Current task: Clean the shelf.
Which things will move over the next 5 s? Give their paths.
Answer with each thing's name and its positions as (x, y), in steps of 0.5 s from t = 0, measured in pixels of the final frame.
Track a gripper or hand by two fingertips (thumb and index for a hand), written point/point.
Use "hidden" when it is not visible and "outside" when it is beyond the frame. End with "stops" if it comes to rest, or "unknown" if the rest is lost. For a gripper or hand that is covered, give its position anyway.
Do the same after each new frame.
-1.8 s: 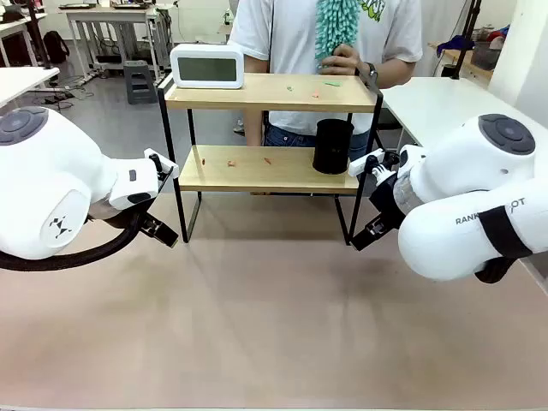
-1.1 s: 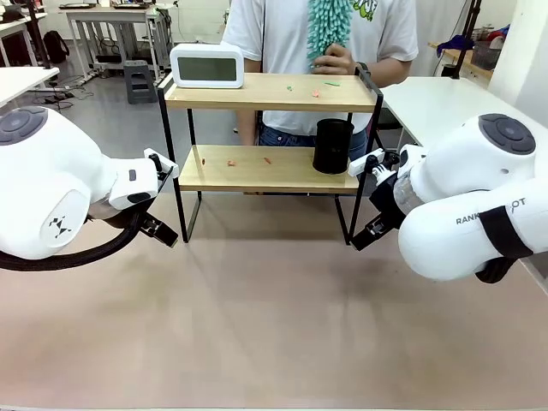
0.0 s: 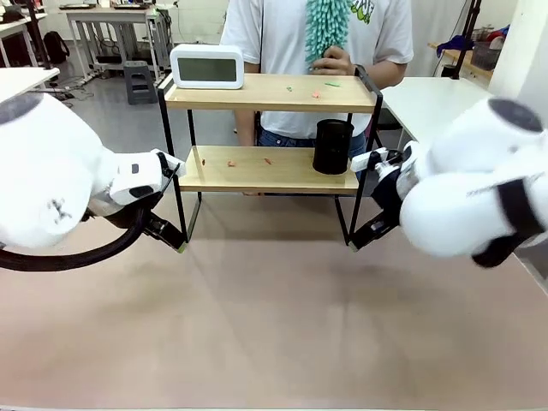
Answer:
teal microfiber duster: (328, 18) (334, 18) (362, 57) (390, 97) (411, 122) stops
hand on the right: (325, 53)/(312, 64) (330, 52)/(318, 63) (353, 74)/(346, 87) (375, 95)/(375, 111) (390, 108)/(395, 126) (390, 108)/(395, 126) (388, 108)/(392, 125) (387, 107)/(391, 124) (386, 106)/(390, 123) (385, 105)/(390, 122) (383, 136)/(390, 149)
robot's left gripper: (179, 247)/(150, 229) (95, 167)/(78, 180) outside outside stops
robot's right gripper: (381, 229)/(351, 246) (480, 196)/(464, 174) outside outside outside (531, 154)/(535, 104) (445, 138)/(441, 94) (427, 142)/(423, 99) (429, 135)/(427, 108) (424, 132)/(423, 113) (422, 126)/(422, 120)

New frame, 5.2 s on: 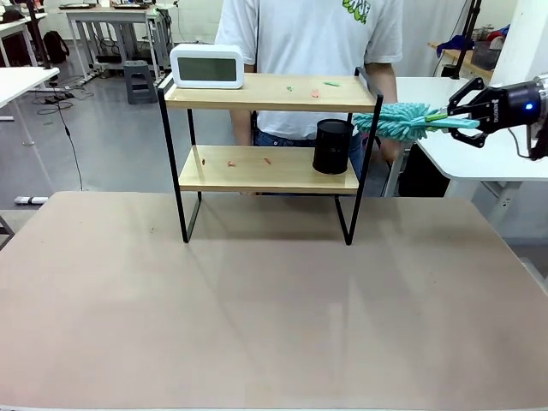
teal microfiber duster: (408, 122) (507, 101) (527, 137) (527, 131) (527, 131) (527, 131) (486, 146) (435, 164) (384, 182) (360, 174) (331, 173)
black cylindrical cup: (332, 146) (332, 146) (332, 146) (332, 146) (331, 145) (308, 67) (303, 36) (303, 21) (304, 6) (325, 5) (342, 5)
hand on the right: (382, 156)/(390, 166) (351, 184)/(354, 196) (345, 185)/(348, 196) (338, 147)/(344, 163) (316, 140)/(346, 158) (310, 59)/(314, 72) (310, 28)/(307, 38) (310, 15)/(308, 22) (310, 1)/(308, 5) (333, 0)/(331, 4) (349, 0)/(347, 5)
hand on the left: (256, 186)/(253, 194) (235, 184)/(230, 193) (230, 184)/(226, 193) (232, 185)/(229, 193) (233, 185)/(230, 193) (235, 185)/(232, 193) (235, 185)/(232, 193) (235, 185)/(232, 193) (235, 185)/(232, 193) (245, 185)/(242, 193) (256, 185)/(252, 193)
robot's right gripper: (424, 126)/(424, 121) (543, 126)/(541, 120) outside outside outside outside outside (545, 189)/(544, 188) (433, 208)/(429, 209) (416, 200)/(411, 201) (356, 200)/(351, 200)

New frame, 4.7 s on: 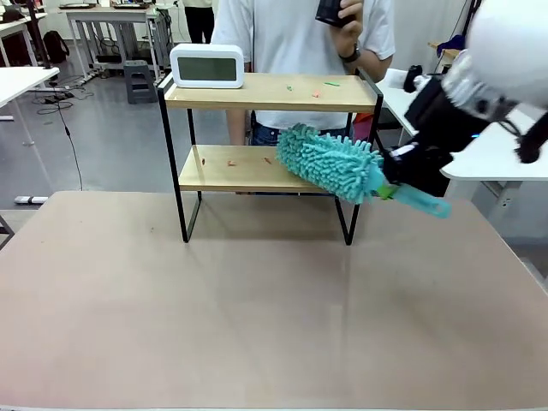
teal microfiber duster: (351, 171) (318, 174) (288, 171) (270, 164) (257, 164) (241, 167) (220, 161) (211, 145) (258, 167) (437, 200) (530, 211)
black cylindrical cup: (334, 4) (347, 6) (348, 5) (334, 3) (325, 3) hidden hidden hidden (327, 5) (322, 21) (310, 81)
thin red scrap: (267, 160) (255, 160) (240, 158) (225, 157) (221, 158) hidden hidden (160, 218) stops
small pink scrap: (231, 164) (231, 164) (231, 164) (228, 163) (215, 164) (195, 168) (176, 190) (166, 247) stops
tiny dark red scrap: (203, 161) (203, 161) (203, 161) (203, 161) (203, 161) hidden hidden (159, 230) stops
hand on the right: (342, 0)/(340, 3) (354, 1)/(351, 6) (355, 1)/(352, 7) (341, 0)/(337, 7) (333, 0)/(330, 6) outside outside outside (334, 0)/(330, 6) (332, 11)/(328, 17) (307, 76)/(321, 84)
hand on the left: (249, 185)/(246, 193) (261, 185)/(257, 193) (264, 185)/(260, 193) (254, 185)/(250, 193) (247, 185)/(244, 193) stops
robot's right gripper: (387, 196)/(382, 196) (343, 209)/(337, 209) (313, 195)/(308, 195) (294, 193)/(288, 193) (282, 192)/(277, 192) (272, 191)/(266, 192) (248, 188)/(242, 189) (246, 175)/(241, 175) (295, 195)/(290, 195) (516, 235)/(512, 234) outside

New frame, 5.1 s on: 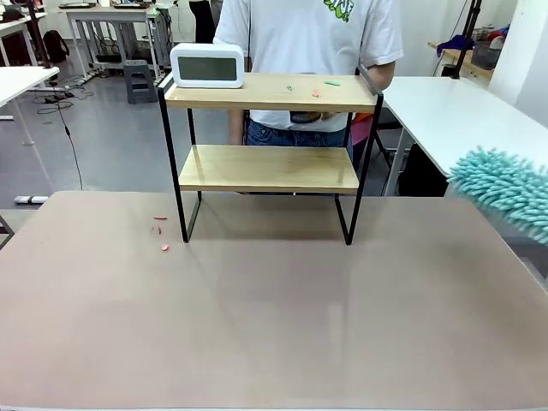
teal microfiber duster: (535, 210) (535, 210) (535, 210) (535, 211) (527, 188) (488, 73) (435, 37) (408, 44) (391, 61) (363, 77) (342, 99)
black cylindrical cup: (307, 99) (309, 113) (312, 127) (314, 140) stops
white digital clock: (207, 66) (208, 66) (208, 65) (209, 65) (258, 4) (269, 3) (274, 2) hidden hidden hidden hidden
curved pink scrap: (316, 94) (316, 94) (316, 94) (316, 94) (316, 94) (316, 94) (316, 94) (316, 94) (316, 94) (312, 95) (287, 200)
hand on the right: (300, 96)/(319, 104) (273, 81)/(283, 89) (246, 66)/(246, 74) (219, 51)/(210, 58) (267, 4)/(258, 9) (281, 4)/(262, 11) (287, 2)/(263, 7) (292, 0)/(264, 2) (306, 0)/(280, 0) (321, 0)/(298, 0) (330, 0)/(307, 0)
hand on the left: (248, 185)/(245, 193) (245, 185)/(241, 193) (241, 185)/(238, 193) (238, 185)/(235, 193) (228, 185)/(225, 193) (223, 185)/(220, 193) (220, 185)/(216, 193) (223, 185)/(219, 193) (231, 185)/(228, 193) (241, 185)/(238, 193) (248, 185)/(245, 193)
robot's right gripper: outside outside outside outside outside outside (446, 56)/(439, 55) (443, 67)/(436, 66) (421, 82)/(415, 82) (394, 98)/(388, 98) (386, 116)/(382, 116)

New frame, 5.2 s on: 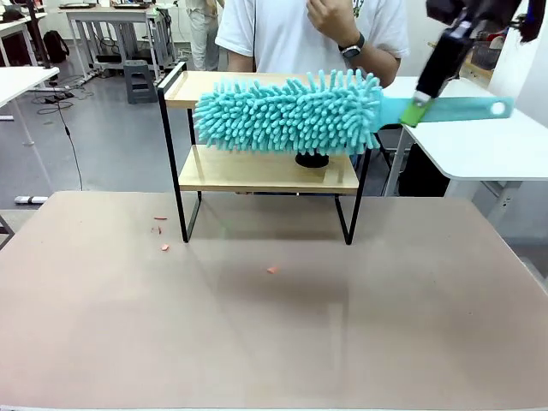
teal microfiber duster: (336, 112) (374, 107) (503, 92) (533, 237) (531, 219) (531, 220) (531, 220) (527, 135) (481, 167) (457, 179) (393, 201)
white digital clock: hidden hidden hidden hidden (276, 2) (214, 64) stops
hand on the right: (331, 0)/(309, 0) (333, 0)/(310, 0) (334, 0)/(311, 0) (337, 0)/(305, 0) (284, 3)/(277, 11) (223, 49)/(211, 57) (278, 65)/(277, 75) (345, 165)/(349, 175) outside outside (352, 173)/(356, 188)
robot's left gripper: outside outside outside outside outside outside outside outside (182, 103)/(191, 146) (193, 98)/(203, 140) (263, 113)/(269, 149)
robot's right gripper: (406, 125)/(405, 124) (425, 122)/(425, 121) outside outside outside outside outside outside outside outside (496, 205)/(502, 205)

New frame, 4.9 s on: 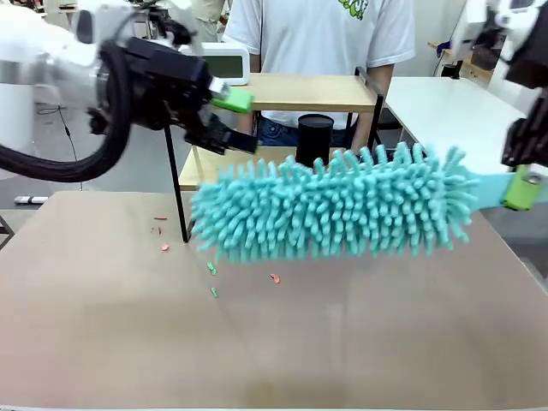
teal microfiber duster: (401, 199) (364, 205) (371, 201) (378, 197) (378, 198) (378, 204) (378, 211) (373, 210) (347, 157) (178, 57) (57, 67)
hand on the right: (349, 173)/(353, 188) (364, 173)/(366, 188) (360, 173)/(363, 188) (356, 173)/(359, 188) (351, 173)/(354, 188) (352, 174)/(354, 189) (353, 175)/(355, 191) (353, 176)/(355, 191) (352, 177)/(355, 192) (350, 181)/(353, 194) (348, 182)/(352, 194)
robot's left gripper: (247, 104)/(255, 141) (292, 163)/(296, 189) (284, 207)/(294, 225) (287, 217)/(294, 228) (288, 230)/(293, 236) (289, 234)/(292, 237) (286, 243)/(288, 245) (284, 243)/(286, 244) (274, 220)/(276, 223) (148, 55)/(155, 64) (19, 61)/(24, 72)
robot's right gripper: (506, 208)/(512, 208) (463, 196)/(468, 195) (466, 192)/(469, 190) (474, 193)/(478, 192) (475, 194)/(479, 192) (467, 194)/(492, 182) (461, 172)/(479, 143) (472, 255)/(475, 220) stops

